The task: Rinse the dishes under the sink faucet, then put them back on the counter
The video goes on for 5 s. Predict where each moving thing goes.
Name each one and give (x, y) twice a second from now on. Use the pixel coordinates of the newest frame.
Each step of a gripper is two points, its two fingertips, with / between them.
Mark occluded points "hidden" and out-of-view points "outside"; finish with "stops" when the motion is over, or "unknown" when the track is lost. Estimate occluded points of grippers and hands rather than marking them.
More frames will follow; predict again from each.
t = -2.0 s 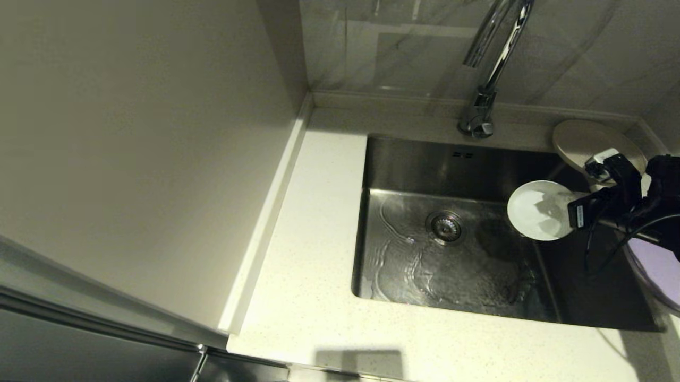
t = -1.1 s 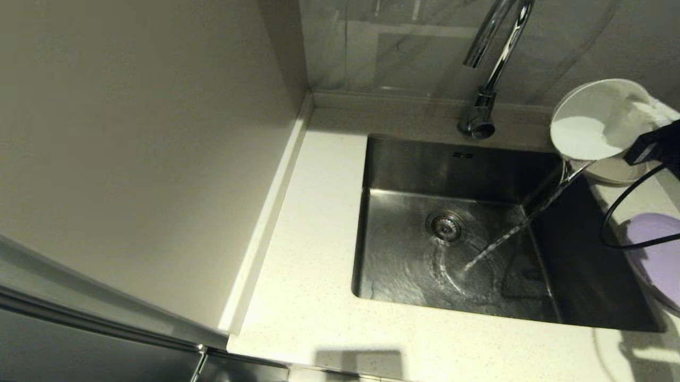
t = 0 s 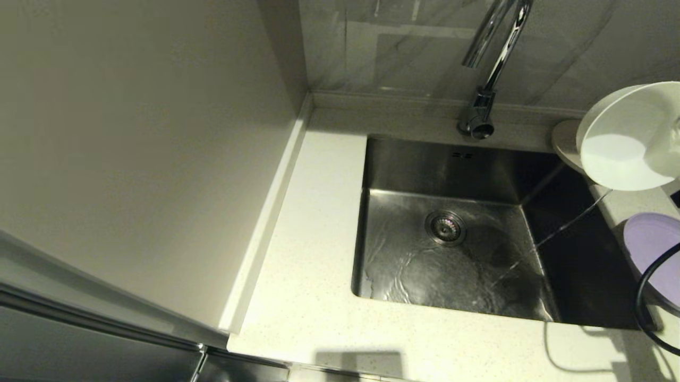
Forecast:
white bowl: (634, 137) (622, 171) (619, 224) (645, 231) (666, 224) (675, 226) (678, 235) (679, 240) hidden hidden hidden
robot's right gripper: (679, 123)/outside (662, 149)/(665, 148) (634, 194)/(636, 193) (679, 204)/outside outside outside outside outside outside outside outside

